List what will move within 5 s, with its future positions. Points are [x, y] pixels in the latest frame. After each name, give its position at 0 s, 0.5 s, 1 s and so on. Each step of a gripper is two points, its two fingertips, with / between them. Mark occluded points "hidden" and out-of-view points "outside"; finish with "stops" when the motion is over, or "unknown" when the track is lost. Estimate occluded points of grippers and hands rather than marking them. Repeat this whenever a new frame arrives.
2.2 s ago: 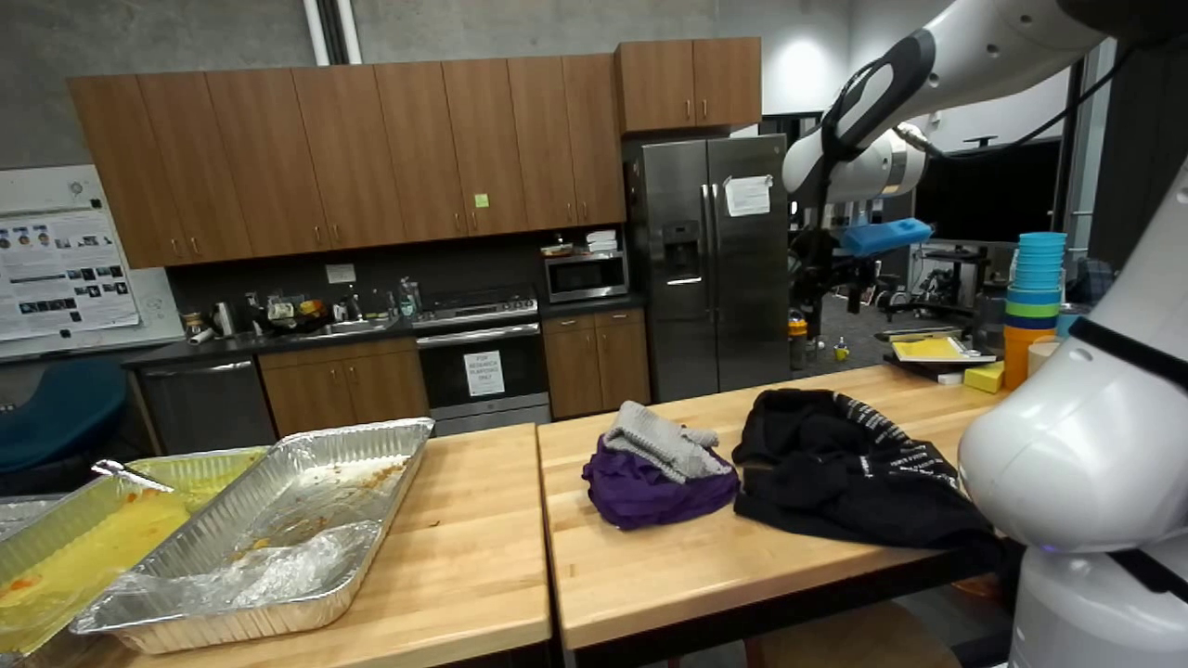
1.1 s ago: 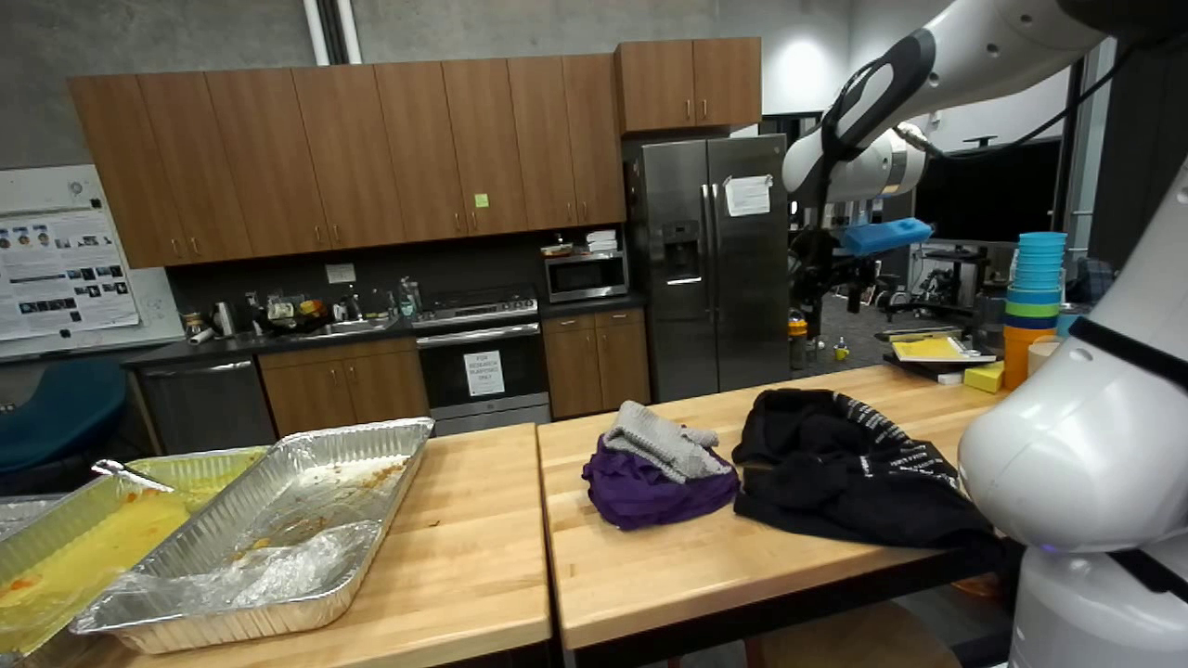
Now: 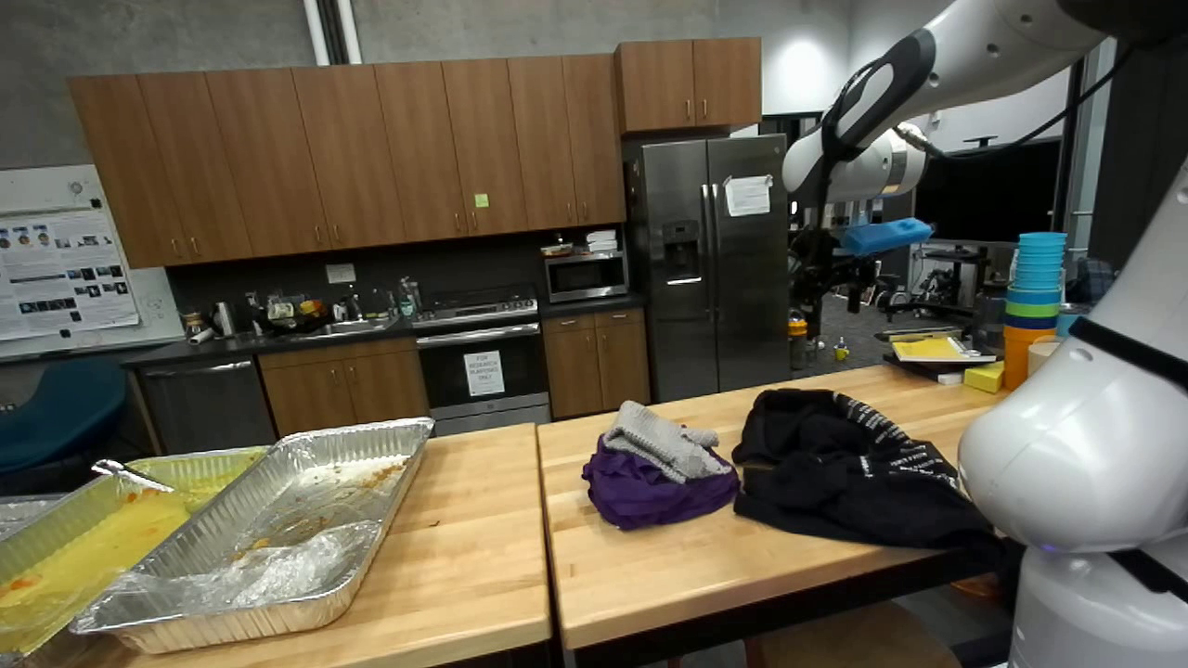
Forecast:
gripper: [851, 316]/[812, 327] [851, 316]/[812, 327] [849, 321]/[808, 327] [840, 333]/[798, 334] [825, 364]/[786, 364] [819, 391]/[781, 391] [814, 418]/[777, 418] [812, 427]/[792, 427] [797, 412]/[795, 412] [800, 387]/[797, 387] [838, 374]/[835, 374]

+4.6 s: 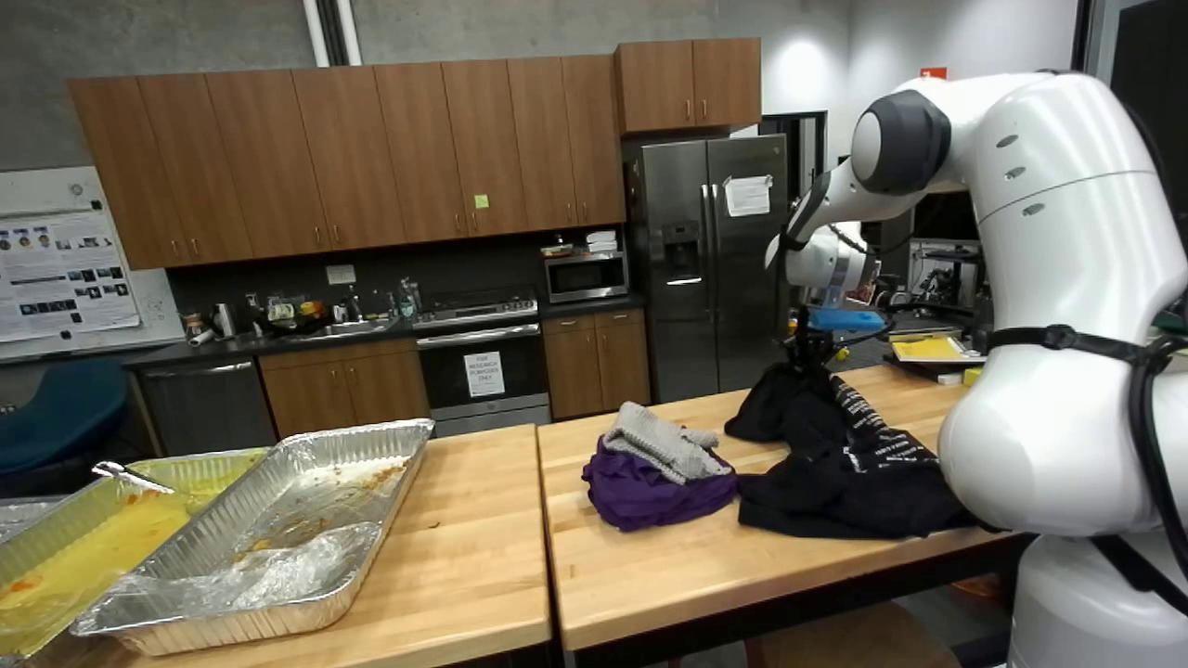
black sweatshirt with white lettering: [845, 464] [860, 457] [876, 451] [880, 457] stops
gripper: [805, 384]/[802, 384] [848, 372]/[845, 372] [889, 365]/[886, 365] [929, 390]/[926, 389] [914, 378]/[889, 373] [953, 358]/[901, 353] [1009, 354]/[951, 354] [1008, 365]/[956, 353] [998, 384]/[950, 368] [977, 385]/[933, 367] [962, 387]/[919, 368]

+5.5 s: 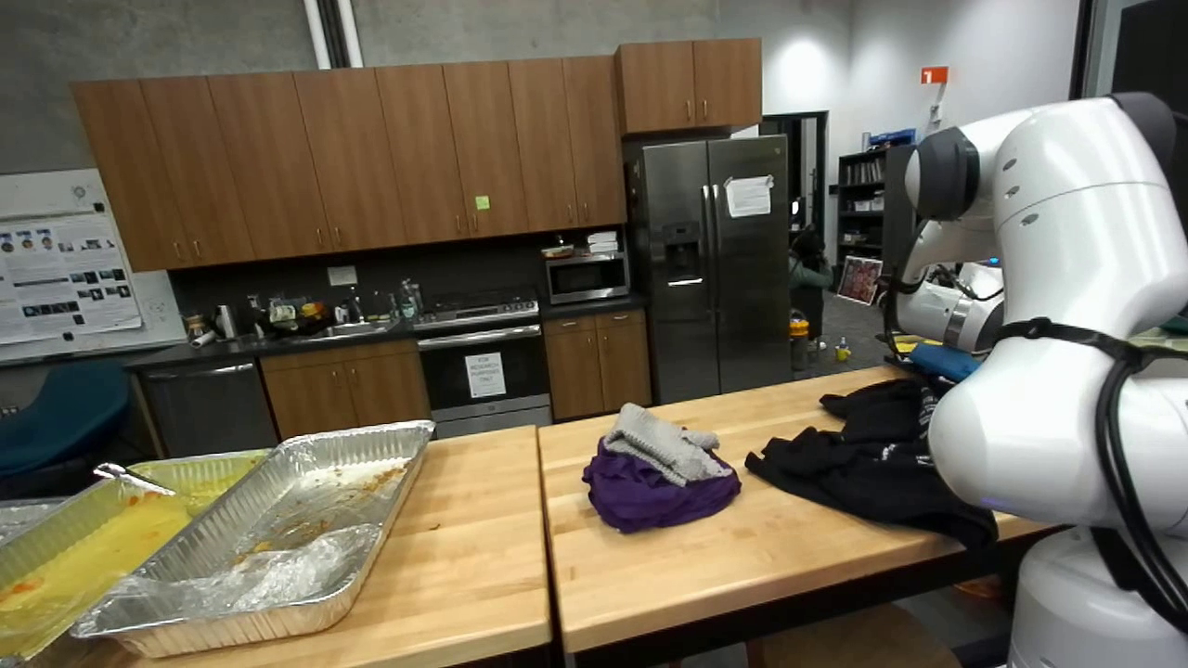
black sweatshirt with white lettering: [882, 462] [878, 460] [873, 459] [866, 461] [855, 445] [843, 421] [838, 403] [848, 411] [858, 422] [865, 446] [865, 518]
gripper: [971, 411]/[928, 391] [959, 408]/[921, 389] [937, 405]/[924, 398] [898, 401]/[894, 398] [837, 343]/[834, 340] [805, 300]/[802, 298] [811, 284]/[808, 281] [840, 308]/[837, 306] [865, 328]/[863, 326] [892, 346]/[889, 343] [913, 363]/[896, 346]

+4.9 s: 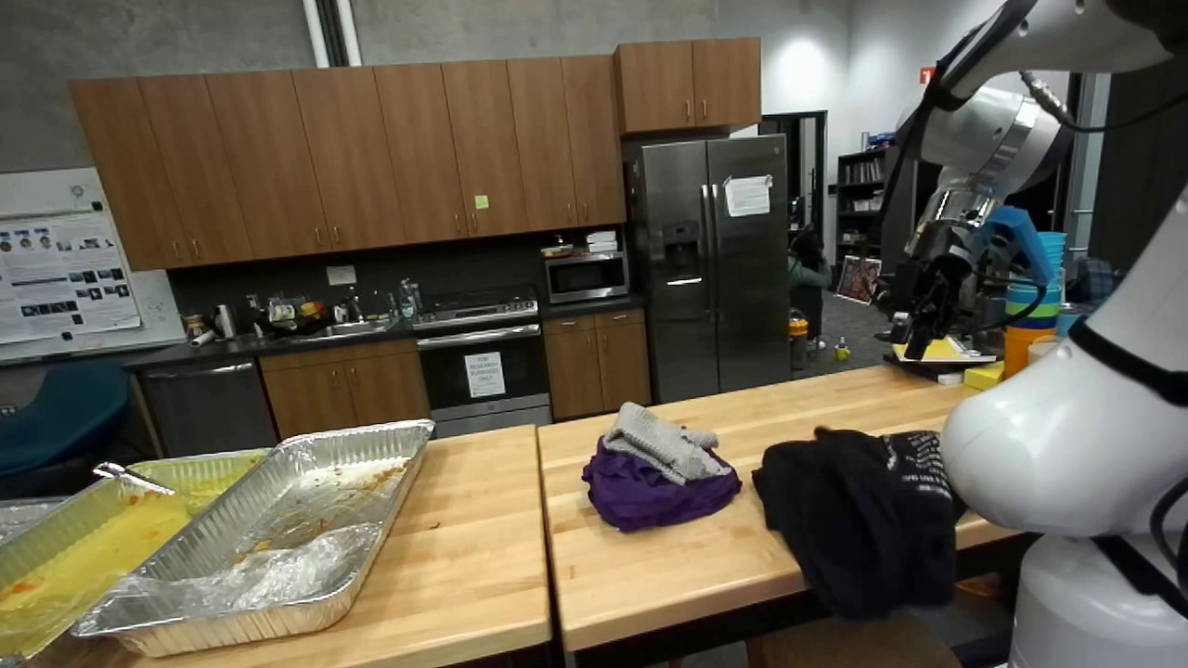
black sweatshirt with white lettering: [865, 514] [865, 542] [865, 542] [865, 542] [865, 542] [865, 542] [865, 542] [865, 543] [865, 544] [872, 544] [880, 540]
gripper: [911, 361]/[896, 347] [915, 364]/[881, 338] [904, 371]/[859, 354] [884, 382]/[832, 371] [882, 402]/[826, 388] [880, 419]/[824, 404] [878, 429]/[821, 415] [879, 440]/[822, 425] [883, 468]/[827, 454] [885, 475]/[831, 460] [890, 457]/[839, 443]

